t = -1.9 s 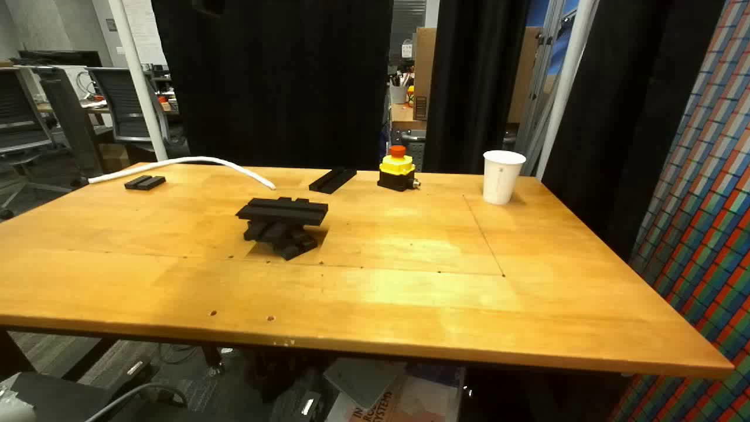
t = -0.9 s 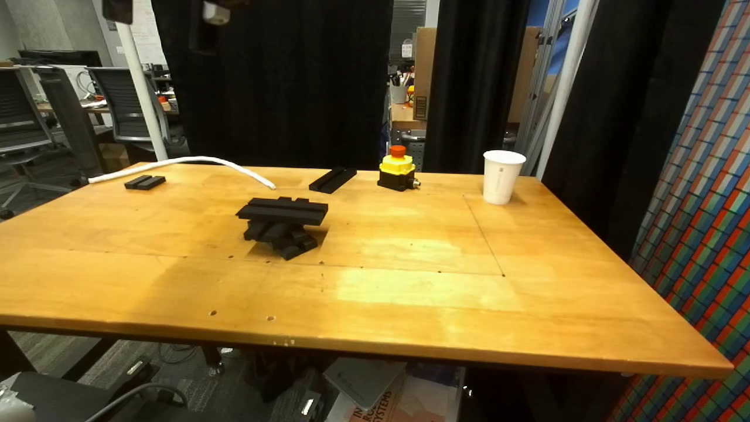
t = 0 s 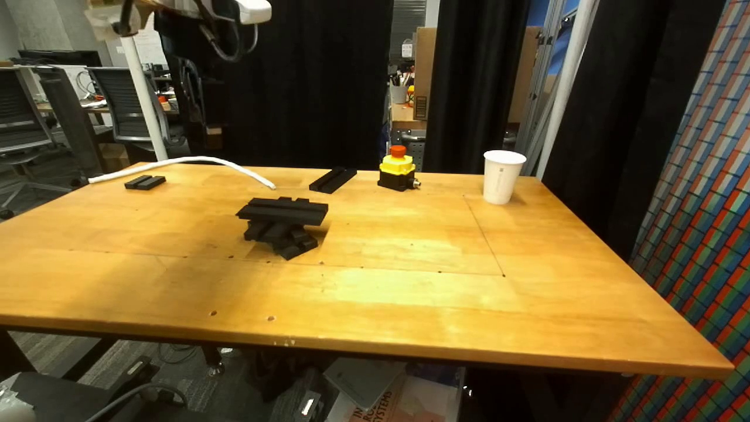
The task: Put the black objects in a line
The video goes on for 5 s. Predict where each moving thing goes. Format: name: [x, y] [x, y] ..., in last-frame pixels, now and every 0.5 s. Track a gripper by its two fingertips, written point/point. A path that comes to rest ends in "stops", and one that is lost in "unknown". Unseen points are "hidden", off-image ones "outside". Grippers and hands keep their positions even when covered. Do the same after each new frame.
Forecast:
black grooved track piece: [282, 211] [282, 211] [282, 211] [282, 211] [282, 211] [282, 211] [284, 211] [289, 209] [320, 204] [358, 200] [387, 211]
gripper: [216, 147]/[201, 122] [233, 176]/[238, 152] [239, 197]/[259, 175] [240, 212]/[261, 190] [262, 215]/[278, 193] [275, 223]/[288, 201] [283, 223]/[292, 206] [287, 221]/[295, 205] [319, 215]/[326, 199] [362, 211]/[364, 194] [391, 224]/[386, 206]

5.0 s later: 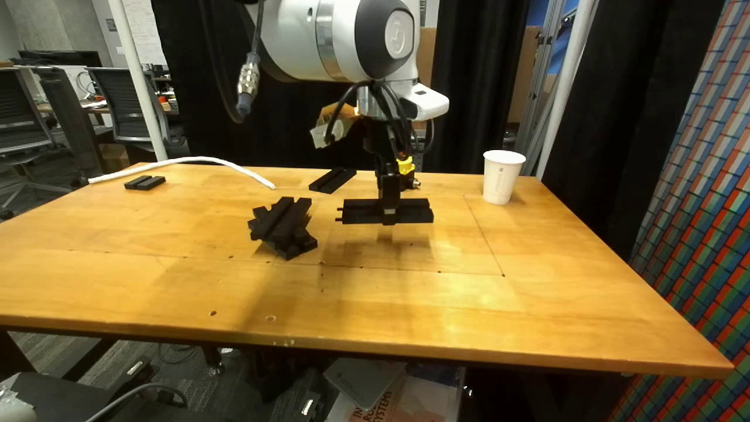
black grooved track piece: [387, 211] [396, 226] [406, 238] [422, 242] [439, 244] [452, 245] stops
gripper: [391, 224]/[386, 206] [400, 242]/[393, 223] [411, 252]/[404, 234] [428, 256]/[420, 237] [445, 258]/[436, 238] [461, 260]/[449, 239] [443, 255]/[430, 229] [351, 226]/[350, 202] [287, 196]/[298, 175] [250, 177]/[277, 157] [242, 194]/[277, 172]

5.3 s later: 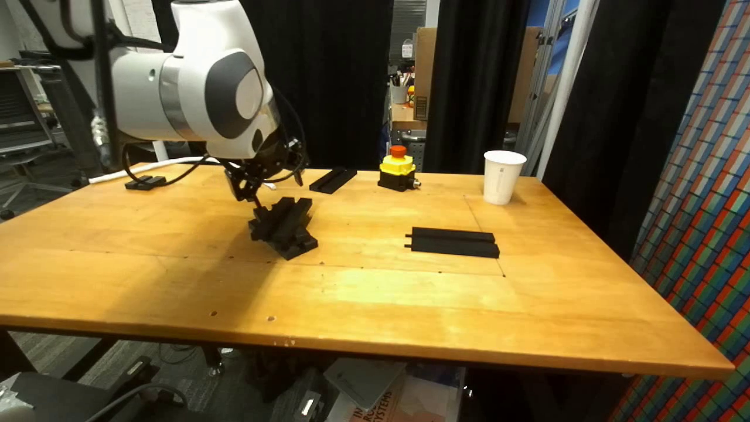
black grooved track piece: [281, 218] [281, 218] [281, 218] [281, 218] [281, 218] [281, 218] [281, 218] [284, 217] [292, 216] [300, 214] [307, 213]
black grooved track piece: [280, 226] [280, 226] [280, 226] [280, 226] [280, 226] [280, 226] [280, 226] [282, 226] [285, 226] [290, 224] [296, 222]
gripper: [260, 205]/[297, 184] [246, 185]/[286, 167] [183, 179]/[232, 167] [223, 189]/[271, 180] [219, 197]/[269, 191] [238, 208]/[287, 204] [231, 212]/[280, 211] [246, 218]/[295, 218] [252, 217]/[299, 216] [258, 213]/[304, 211] [246, 206]/[291, 202]

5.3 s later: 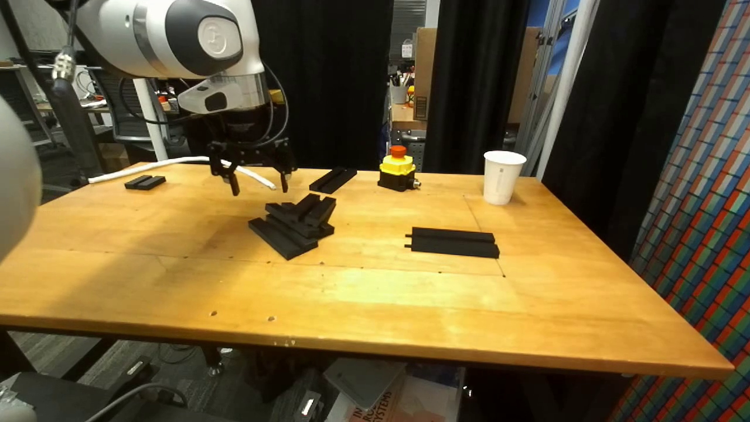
gripper: [240, 193]/[285, 190] [254, 188]/[299, 185] [277, 193]/[322, 190] [278, 209]/[323, 208] [282, 209]/[325, 211] [288, 207]/[330, 209] [290, 206]/[332, 205] [295, 202]/[336, 200] [298, 207]/[339, 206] [293, 212]/[335, 211] [298, 211]/[328, 210]

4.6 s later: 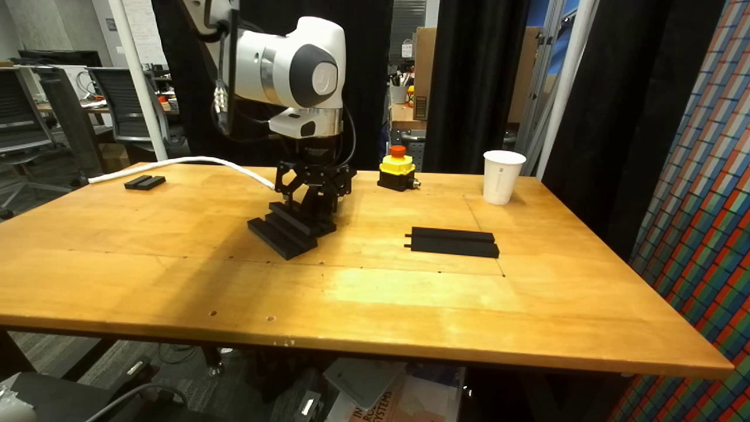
black grooved track piece: [454, 241] [454, 241] [454, 241] [454, 241] [454, 241] [454, 241] [454, 241] [454, 241] [458, 242] [467, 243] [470, 244]
black grooved track piece: [316, 206] [311, 205] [320, 202] [340, 209] [352, 220] [356, 227] [362, 230] [365, 230] [370, 231] [379, 235] [382, 237]
gripper: [294, 212]/[334, 211] [298, 211]/[327, 209] [309, 208]/[334, 201] [346, 223]/[363, 209] [362, 240]/[370, 222] [369, 250]/[372, 230] [378, 252]/[379, 231] [382, 247]/[382, 226] [387, 250]/[386, 230] [397, 253]/[396, 232] [403, 254]/[400, 235]

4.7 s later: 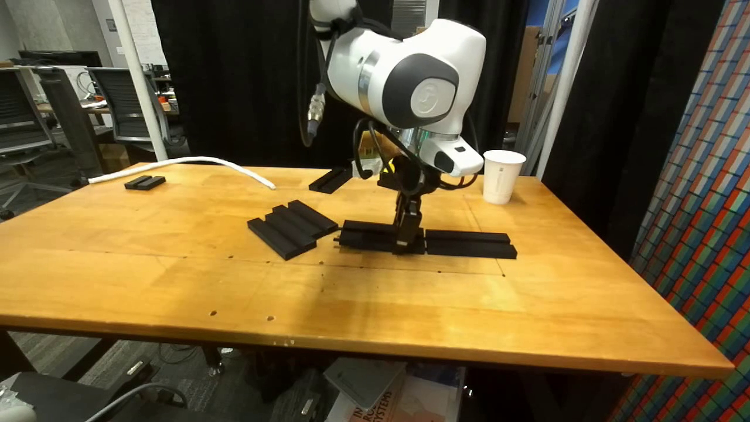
gripper: [400, 253]/[398, 233] [403, 254]/[401, 235] [405, 259]/[401, 234] [374, 243]/[374, 221] [282, 198]/[297, 181] [254, 195]/[276, 178] [235, 210]/[266, 195] [214, 225]/[253, 209] [228, 239]/[267, 221] [232, 244]/[272, 225] [238, 248]/[277, 229]

